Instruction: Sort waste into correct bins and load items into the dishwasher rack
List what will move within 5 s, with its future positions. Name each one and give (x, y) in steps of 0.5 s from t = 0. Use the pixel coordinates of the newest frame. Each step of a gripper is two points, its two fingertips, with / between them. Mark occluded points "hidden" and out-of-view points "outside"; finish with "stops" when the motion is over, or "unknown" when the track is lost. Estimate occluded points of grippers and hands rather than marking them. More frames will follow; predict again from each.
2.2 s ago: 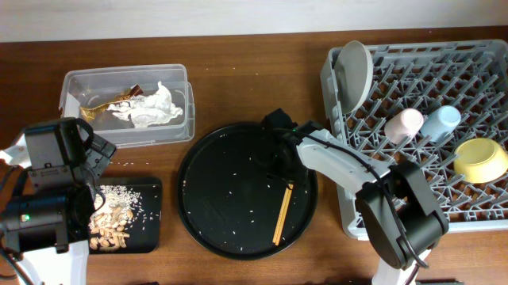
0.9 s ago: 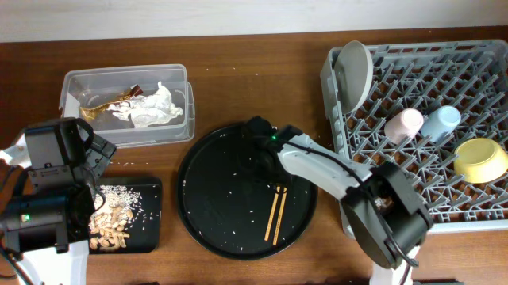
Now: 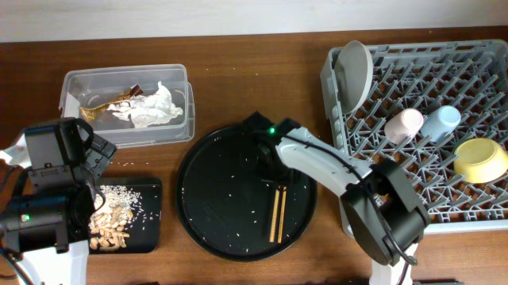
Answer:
wooden chopstick: (277, 196) (344, 166) (361, 164) (377, 161) (383, 160) stops
wooden chopstick: (283, 197) (283, 197) (283, 197) (283, 197) (283, 197) (283, 197) (284, 197) (296, 182) (334, 149) (370, 142) (379, 158)
robot's right gripper: (280, 181)/(280, 181) (341, 143)/(341, 143) (351, 133)/(354, 133) (351, 135)/(357, 135) (314, 145)/(329, 144) (279, 178)/(293, 177) (277, 186)/(288, 187) (290, 188)/(291, 188) (344, 127)/(344, 127) (358, 118)/(360, 118) (352, 134)/(358, 134)

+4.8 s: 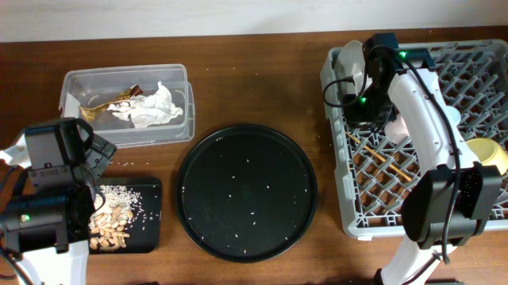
robot's right gripper: (351, 126)/(358, 126) (350, 143)/(357, 143) (352, 197)/(367, 195) (330, 220)/(374, 224) (311, 189)/(351, 192) (304, 188)/(339, 178) (315, 202)/(347, 189) (330, 185)/(367, 170) (342, 177)/(382, 170) stops

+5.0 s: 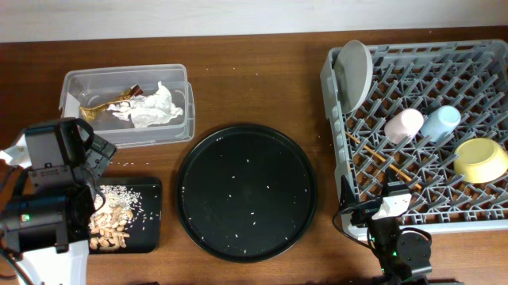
robot's left gripper: (62, 185)/(91, 142) (92, 220)/(124, 182) (136, 194)/(174, 182) (134, 186)/(174, 179) (137, 182)/(177, 180) stops

